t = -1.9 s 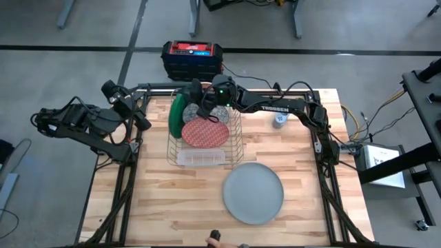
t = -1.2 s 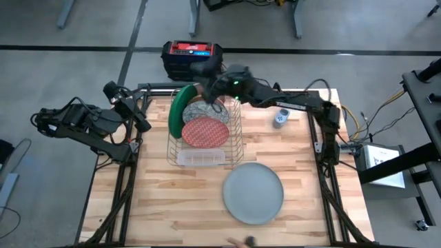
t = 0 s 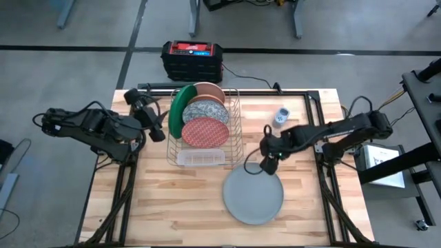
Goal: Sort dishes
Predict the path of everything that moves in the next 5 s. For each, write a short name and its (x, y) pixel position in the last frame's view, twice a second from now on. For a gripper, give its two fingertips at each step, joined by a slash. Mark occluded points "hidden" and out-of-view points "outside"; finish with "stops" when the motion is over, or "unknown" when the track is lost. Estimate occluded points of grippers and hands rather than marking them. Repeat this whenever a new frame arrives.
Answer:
large gray plate: (253, 194) (253, 194) (251, 194) (248, 195) (244, 196) (235, 192) (222, 185) (216, 169) (216, 147) (215, 125) (210, 131)
robot's left gripper: (162, 99)/(169, 110) (178, 114)/(181, 126) (187, 127)/(187, 140) (192, 133)/(190, 146) (191, 151)/(184, 165) (179, 179)/(170, 191) (171, 166)/(165, 179) (159, 151)/(153, 165) (152, 134)/(149, 149) stops
robot's right gripper: (267, 162)/(273, 154) (273, 177)/(281, 171) (271, 181)/(279, 177) (270, 180)/(273, 179) (270, 182)/(270, 182) (262, 184)/(262, 184) (252, 180)/(252, 180) (253, 136)/(253, 136) (257, 108)/(257, 108) (246, 117)/(246, 117) (235, 124)/(235, 124)

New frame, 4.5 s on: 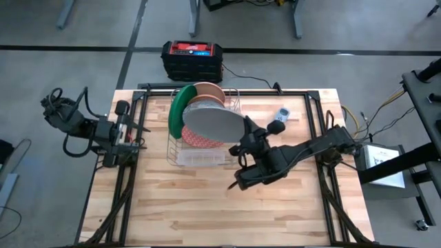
large gray plate: (215, 125) (210, 131) (206, 136) (206, 138) (206, 136) stops
robot's left gripper: (151, 133)/(148, 148) (152, 133)/(148, 148) (152, 134)/(149, 149) (153, 135)/(150, 150) (155, 137)/(152, 152) (156, 137)/(152, 152) (156, 137)/(152, 152) (157, 139)/(154, 154) (162, 144)/(159, 158) (157, 140)/(154, 154) (157, 140)/(154, 154)
robot's right gripper: (246, 117)/(246, 117) (235, 124)/(235, 124) (229, 131)/(229, 131) (229, 132)/(229, 132) (229, 129)/(229, 129) (227, 130)/(229, 128) (227, 131)/(231, 127) (240, 113)/(247, 108) (214, 116)/(216, 109) stops

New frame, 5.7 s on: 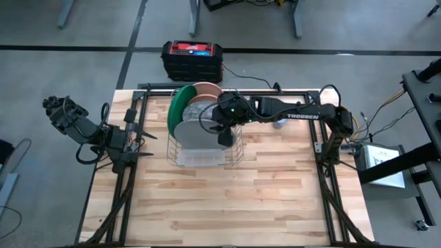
large gray plate: (204, 136) (202, 140) (201, 138) (202, 135) (204, 133) (204, 138) (203, 144) (203, 151) (204, 151) (202, 147) (193, 143)
robot's left gripper: (157, 140)/(154, 154) (157, 140)/(154, 154) (157, 140)/(154, 154) (157, 140)/(154, 154) (158, 140)/(154, 154) (158, 140)/(154, 154) (158, 140)/(154, 154) (158, 140)/(155, 154) (159, 142)/(156, 156) (160, 136)/(158, 150) (152, 104)/(157, 118)
robot's right gripper: (210, 129)/(210, 122) (210, 138)/(210, 133) (215, 134)/(216, 127) (218, 138)/(219, 129) (215, 121)/(217, 113) (211, 139)/(212, 132) (216, 145)/(216, 138) (224, 150)/(224, 142) (220, 156)/(222, 146) (212, 152)/(213, 146) (208, 140)/(209, 140)

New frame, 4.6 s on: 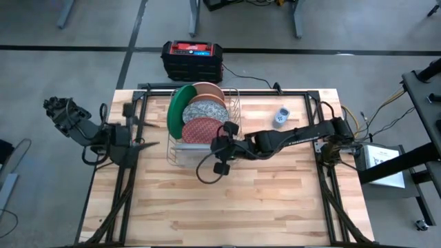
large gray plate: (202, 147) (190, 143) (205, 128) (210, 126) (211, 146) (214, 168) (209, 168) (204, 163) (204, 157) (199, 155) (212, 141)
green plate: (181, 112) (179, 115) (177, 118) stops
robot's left gripper: (160, 129)/(160, 143) (150, 102)/(156, 116) (146, 98)/(152, 112) (145, 97)/(151, 111) (162, 144)/(159, 158) (163, 152)/(158, 167) (181, 152)/(178, 166) (186, 153)/(186, 154) (187, 138)/(187, 138) (187, 132)/(187, 132) (204, 118)/(204, 118)
robot's right gripper: (211, 150)/(212, 146) (208, 137)/(208, 137) (223, 133)/(223, 133) (231, 130)/(231, 130) (242, 156)/(242, 156) (243, 171)/(243, 171) (238, 173)/(238, 173) (234, 164)/(235, 164) (241, 175)/(251, 164) (241, 205)/(249, 190) (226, 193)/(238, 181)

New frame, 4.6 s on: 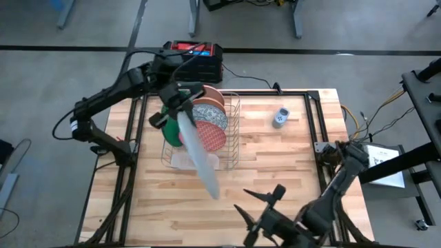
large gray plate: (198, 154) (211, 139) (209, 129) (206, 131) (206, 130) (213, 123) (216, 108) (220, 95) (231, 94) (239, 91) (240, 99)
robot's left gripper: (193, 129)/(193, 129) (205, 117)/(205, 117) (202, 106)/(201, 107) (201, 105)/(201, 105) (197, 108)/(197, 108) (208, 102)/(205, 104) (203, 66)/(200, 75) (193, 41)/(193, 52) (190, 29)/(192, 39) (194, 27)/(196, 38) (195, 28)/(197, 38)
robot's right gripper: (236, 204)/(245, 190) (225, 191)/(237, 178) (227, 189)/(238, 178) (224, 180)/(236, 169) (220, 160)/(232, 151) (230, 143)/(230, 142) (232, 131)/(233, 130) (237, 107)/(237, 107) (253, 107)/(253, 107) (256, 100)/(256, 100) (256, 106)/(257, 106)

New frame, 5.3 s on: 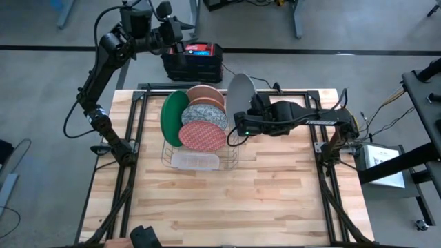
large gray plate: (241, 103) (238, 123) (236, 130) stops
robot's left gripper: (195, 28)/(197, 38) (195, 29)/(197, 39) (198, 42)/(199, 52) (189, 99)/(182, 108) (215, 168)/(209, 177) (204, 160)/(201, 170) (193, 147)/(192, 158) (196, 149)/(196, 159) (196, 142)/(197, 151) (186, 133)/(186, 142) (155, 102)/(161, 108)
robot's right gripper: (252, 110)/(256, 109) (248, 116)/(257, 113) (252, 115)/(262, 111) (263, 140)/(269, 132) (235, 180)/(234, 174) (225, 144)/(225, 143) (261, 137)/(261, 137) (281, 150)/(281, 150) (277, 153)/(277, 153) (287, 150)/(287, 150) (287, 149)/(287, 149)

